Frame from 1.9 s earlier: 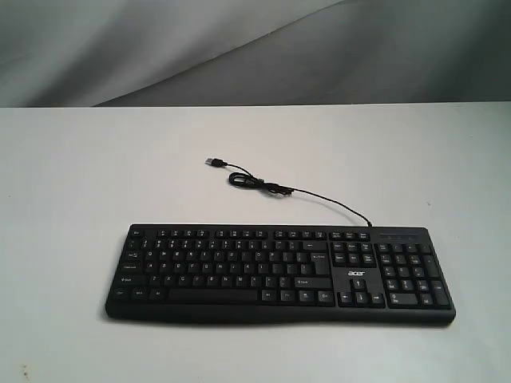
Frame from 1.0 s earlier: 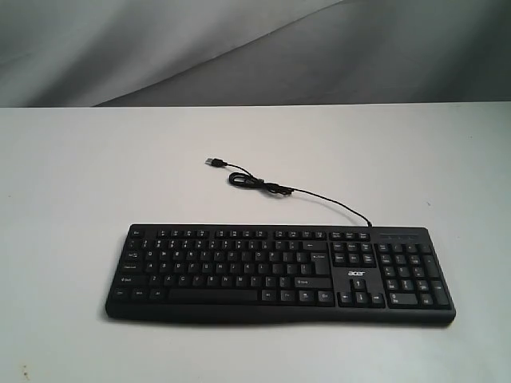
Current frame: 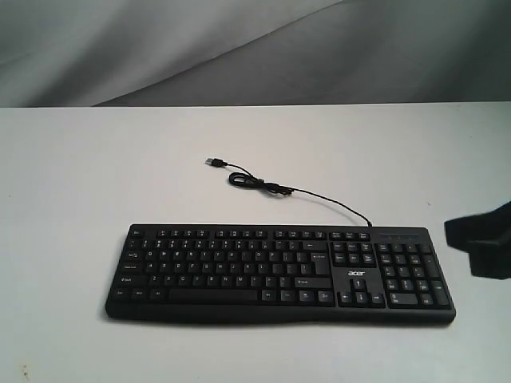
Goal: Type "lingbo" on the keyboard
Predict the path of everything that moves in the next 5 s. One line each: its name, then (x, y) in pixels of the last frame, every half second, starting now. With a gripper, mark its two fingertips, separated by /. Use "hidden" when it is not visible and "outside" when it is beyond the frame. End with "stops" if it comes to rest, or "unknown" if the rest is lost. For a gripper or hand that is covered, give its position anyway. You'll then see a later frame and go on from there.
robot's right gripper: (456, 228)/(456, 228) (444, 173)/(444, 173) (439, 169)/(439, 169) (348, 177)/(348, 177) (285, 171)/(285, 171) (277, 197)/(277, 197) (264, 233)/(264, 233) (258, 255)/(258, 255) (258, 256)/(258, 256) (258, 259)/(258, 259) (256, 261)/(256, 261)

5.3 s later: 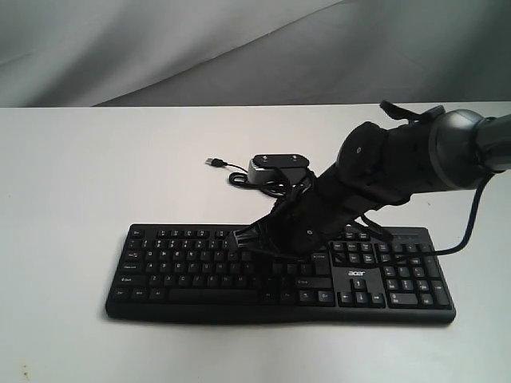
robot's right gripper: (256, 260)/(256, 260) (256, 267)/(256, 267) (251, 248)/(251, 248) (239, 253)/(239, 253) (239, 254)/(239, 254) (239, 257)/(239, 257) (227, 253)/(227, 253) (212, 271)/(212, 271) (213, 267)/(213, 267) (213, 267)/(213, 267) (216, 277)/(216, 277)

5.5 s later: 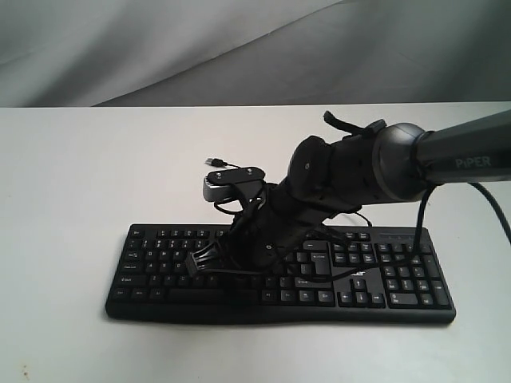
robot's right gripper: (220, 277)/(220, 277) (221, 277)/(221, 277) (217, 264)/(217, 264) (200, 248)/(200, 248) (196, 256)/(196, 256) (197, 253)/(197, 253) (199, 253)/(199, 253) (198, 257)/(198, 257) (200, 264)/(200, 264) (197, 253)/(197, 253) (201, 266)/(201, 266)

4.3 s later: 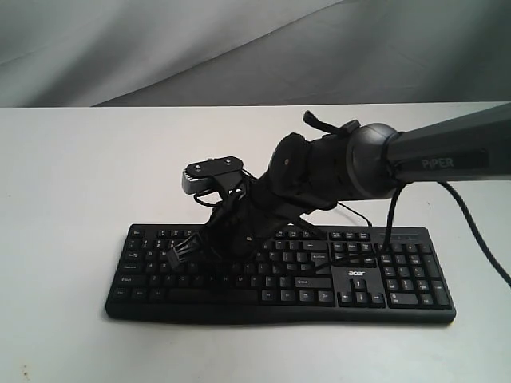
robot's right gripper: (200, 262)/(200, 262) (203, 261)/(203, 261) (201, 271)/(201, 271) (203, 275)/(203, 275) (201, 273)/(201, 273) (203, 278)/(203, 278) (200, 243)/(200, 243) (245, 237)/(245, 237) (249, 246)/(249, 246) stops

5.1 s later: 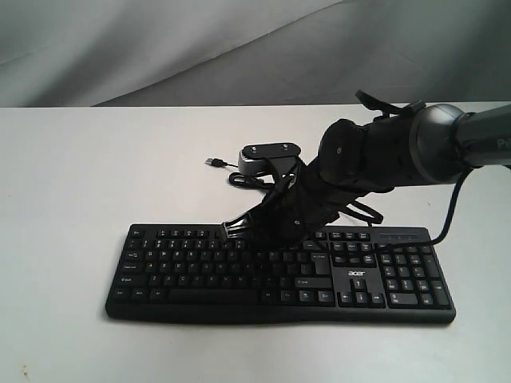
robot's right gripper: (252, 246)/(252, 246) (254, 252)/(254, 252) (250, 230)/(250, 230) (280, 196)/(280, 196) (349, 52)/(349, 52) outside outside outside outside stops

